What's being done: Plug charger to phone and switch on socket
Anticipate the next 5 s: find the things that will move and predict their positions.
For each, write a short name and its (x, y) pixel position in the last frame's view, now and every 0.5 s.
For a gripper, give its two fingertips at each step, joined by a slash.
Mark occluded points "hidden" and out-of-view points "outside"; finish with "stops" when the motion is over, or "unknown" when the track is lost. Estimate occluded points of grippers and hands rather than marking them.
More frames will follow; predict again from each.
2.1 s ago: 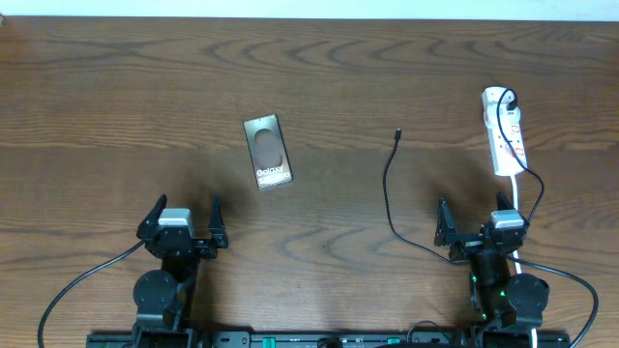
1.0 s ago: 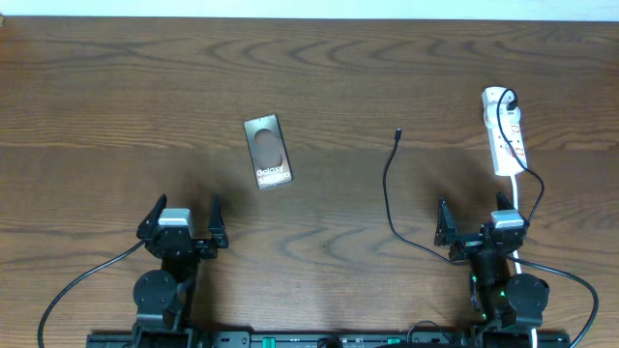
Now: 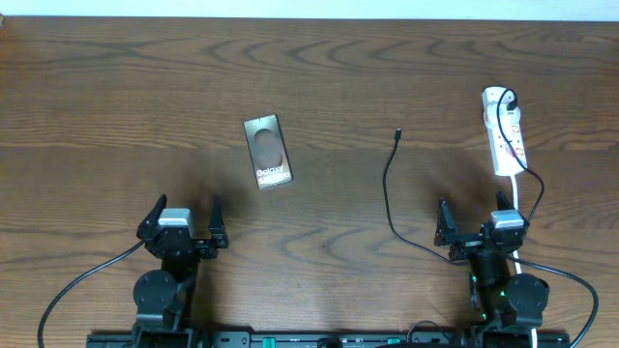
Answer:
robot's left gripper: (168, 197)/(216, 198) (168, 197)/(216, 198) (168, 197)/(216, 198) (168, 197)/(216, 198) (169, 196)/(217, 198) (144, 187)/(199, 187) (148, 117)/(207, 108) (198, 113)/(245, 100) (226, 114)/(227, 113) (227, 135)/(229, 135) (248, 148)/(250, 147)

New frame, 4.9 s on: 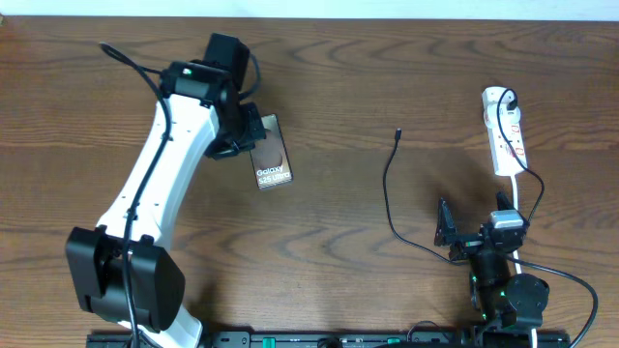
robot's left gripper: (246, 146)/(248, 145) (239, 153)/(268, 144) (233, 159)/(276, 144) (239, 159)/(280, 145) (244, 164)/(283, 150) (243, 163)/(281, 150) (242, 163)/(281, 150) (242, 163)/(281, 150) (244, 186)/(284, 173) (246, 163)/(285, 150) (246, 156)/(284, 144)

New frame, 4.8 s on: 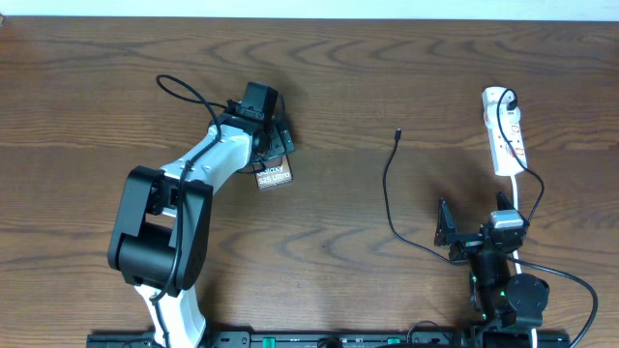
Galaxy smartphone: (268, 151) (271, 151) (273, 151) (273, 151) (274, 151) (284, 168) (298, 189) (300, 186) stops
robot's left gripper: (245, 156)/(283, 143) (253, 157)/(293, 151) (256, 162)/(296, 155) (256, 161)/(296, 154) (260, 161)/(292, 155) (266, 168)/(298, 162) (285, 199)/(317, 192) (287, 197)/(324, 186) (285, 189)/(322, 179) (279, 182)/(320, 176) (282, 186)/(324, 181)

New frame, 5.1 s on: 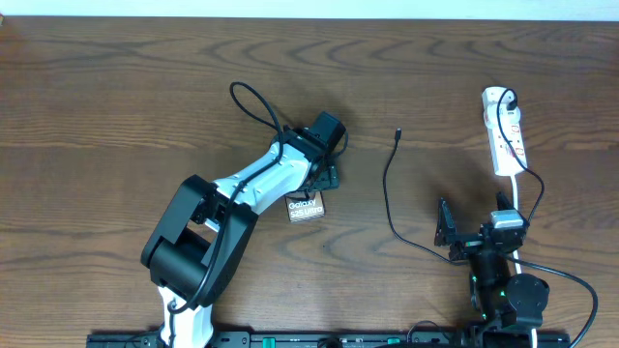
Galaxy smartphone: (302, 185) (302, 185) (301, 186) (301, 187) (296, 189) (315, 200) (323, 206) (324, 207) (329, 199) (345, 164) (361, 137)
robot's left gripper: (283, 186)/(324, 181) (283, 186)/(324, 181) (283, 187)/(324, 182) (288, 189)/(320, 185) (284, 193)/(315, 186) (309, 206)/(339, 196) (316, 211)/(344, 201) (317, 210)/(345, 199) (317, 209)/(344, 198) (352, 160)/(366, 154) (364, 145)/(369, 145)
robot's right gripper: (441, 201)/(493, 195) (441, 202)/(493, 195) (427, 209)/(477, 193) (439, 178)/(491, 162) (416, 169)/(448, 160) (352, 195)/(377, 190) (324, 213)/(340, 210) (327, 216)/(335, 215) (330, 213)/(331, 213) (355, 166)/(355, 166) (369, 153)/(369, 153)

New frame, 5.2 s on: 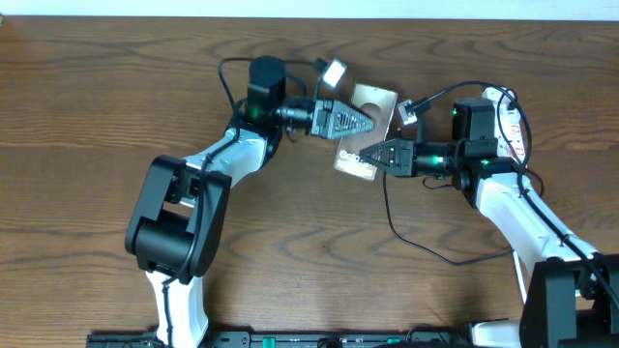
Galaxy smartphone: (366, 131) (363, 120) (362, 124) (358, 129) (339, 120) (328, 117) (321, 108) stops
black charger cable: (453, 262) (453, 262) (453, 262) (453, 262) (453, 262) (453, 262) (453, 262) (452, 270) (451, 282) stops
robot's left gripper: (371, 122)/(373, 125) (380, 127)/(381, 128) (381, 130)/(382, 130) (383, 131)/(383, 131) (352, 113)/(353, 113) (343, 111)/(343, 111) (332, 97)/(332, 97) (331, 97)/(332, 96) (332, 97)/(333, 97) (332, 98)/(333, 97) (331, 103)/(332, 102)
robot's right gripper: (362, 154)/(362, 154) (358, 145)/(358, 145) (358, 152)/(358, 152) (359, 155)/(361, 154) (369, 165)/(380, 169) (398, 158)/(430, 162) (388, 144)/(418, 146) (393, 143)/(395, 144) (385, 177)/(393, 180) (383, 181)/(390, 183) (386, 183)/(386, 183)

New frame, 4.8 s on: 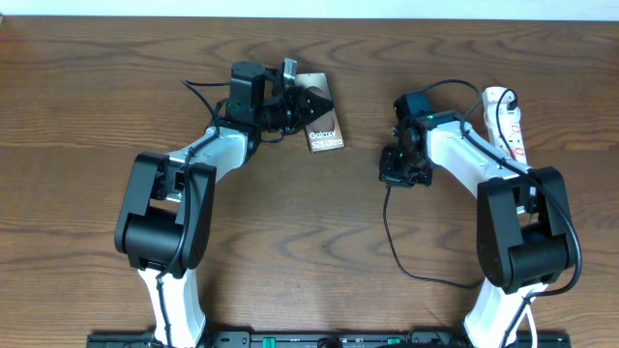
Galaxy smartphone: (319, 113) (321, 106) (323, 103) (323, 102) (323, 103) (324, 115) (325, 126) (311, 141) (294, 156) stops
black charger cable: (452, 283) (444, 283) (435, 271) (434, 268) (432, 267) (431, 264) (430, 261) (444, 281) (463, 307) (460, 304) (458, 302)
robot's left gripper: (331, 104)/(331, 104) (334, 98)/(334, 97) (337, 95)/(337, 94) (340, 92)/(340, 92) (338, 89)/(338, 88) (341, 90)/(341, 90) (341, 116)/(342, 115) (306, 143)/(308, 143) (299, 146)/(300, 146) (299, 147)/(300, 146) (304, 141)/(306, 141)
robot's right gripper: (389, 183)/(389, 183) (357, 191)/(357, 191) (351, 174)/(351, 174) (352, 180)/(352, 180) (359, 182)/(359, 182) (359, 176)/(359, 176) (357, 168)/(357, 168) (400, 195)/(400, 195) (416, 213)/(416, 213) (410, 205)/(419, 206) (396, 202)/(396, 202)

